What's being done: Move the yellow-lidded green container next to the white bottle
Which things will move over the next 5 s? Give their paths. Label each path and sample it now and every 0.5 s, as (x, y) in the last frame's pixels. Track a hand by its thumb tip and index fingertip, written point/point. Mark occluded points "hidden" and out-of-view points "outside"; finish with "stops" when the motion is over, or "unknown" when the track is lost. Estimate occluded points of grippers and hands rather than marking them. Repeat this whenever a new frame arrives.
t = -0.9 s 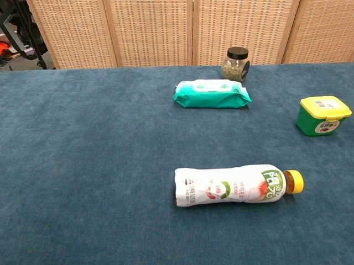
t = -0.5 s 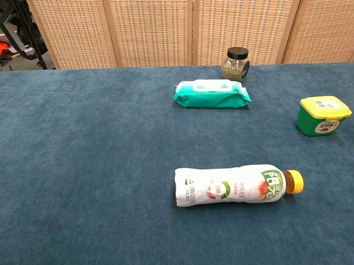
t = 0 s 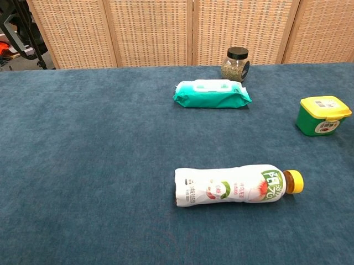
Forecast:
green container with yellow lid: (323, 115) (323, 115) (321, 116) (322, 115) (333, 131) (333, 155) (317, 145) (316, 145) (316, 145) (311, 140) (338, 143)
five-fingered robot hand: outside (346, 121)/(316, 76) (331, 125)/(310, 90) (326, 125)/(308, 96) (341, 142)/(315, 111) (353, 163)/(314, 129) (350, 142)/(304, 100) (350, 145)/(302, 99) (330, 165)/(284, 114) (321, 157)/(291, 123) (353, 163)/(315, 126)

